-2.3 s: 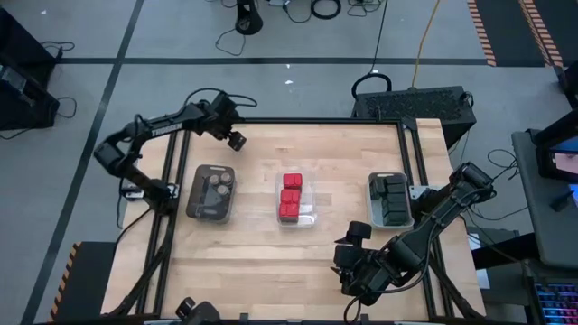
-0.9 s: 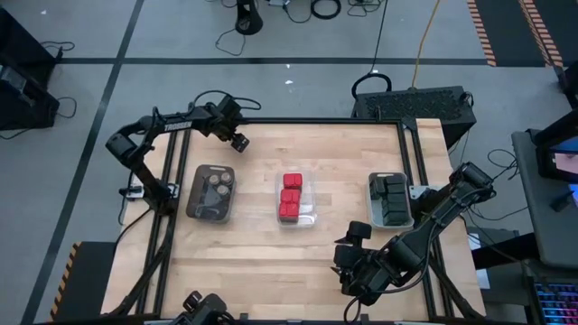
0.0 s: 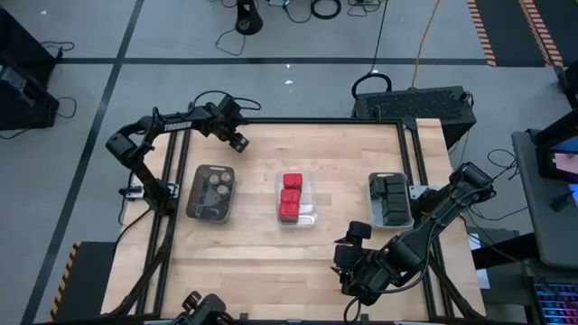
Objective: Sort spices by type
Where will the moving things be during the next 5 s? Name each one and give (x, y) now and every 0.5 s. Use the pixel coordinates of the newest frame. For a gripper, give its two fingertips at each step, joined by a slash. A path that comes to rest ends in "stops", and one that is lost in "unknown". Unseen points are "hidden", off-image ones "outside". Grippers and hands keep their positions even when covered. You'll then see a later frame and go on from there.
robot's left gripper: (232, 136)/(239, 142) (227, 136)/(234, 142) (208, 149)/(214, 157) (204, 177)/(209, 185) (206, 188)/(211, 197) (210, 191)/(215, 199) (213, 190)/(218, 198) (214, 190)/(219, 199) (214, 188)/(220, 199) (217, 180)/(223, 191) (242, 174)/(245, 187)
robot's right gripper: (331, 266)/(335, 243) (331, 266)/(335, 243) (331, 266)/(335, 243) (331, 266)/(335, 243) (331, 266)/(335, 243) (331, 266)/(335, 243) (331, 266)/(335, 243) (330, 266)/(335, 243) (331, 266)/(335, 243) (325, 256)/(329, 234) (316, 251)/(320, 228)

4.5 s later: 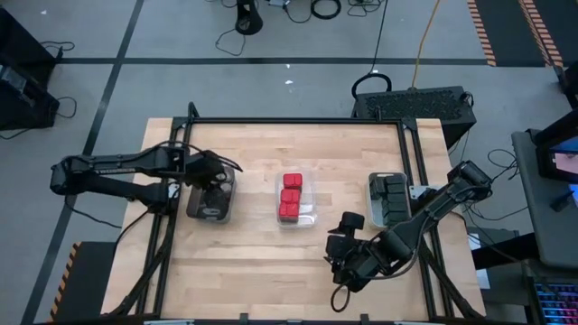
robot's left gripper: (217, 180)/(223, 191) (242, 174)/(245, 187) (243, 181)/(243, 194) (233, 182)/(234, 193) (256, 175)/(256, 187) (247, 173)/(246, 187) (246, 179)/(245, 193) (241, 182)/(240, 196) (235, 178)/(235, 191) (234, 174)/(234, 186) (234, 173)/(235, 184)
robot's right gripper: (325, 256)/(329, 234) (316, 251)/(320, 228) (316, 251)/(320, 228) (316, 251)/(320, 228) (308, 236)/(311, 214) (312, 208)/(317, 185) (332, 197)/(333, 191) (340, 190)/(340, 190) (351, 192)/(351, 192) stops

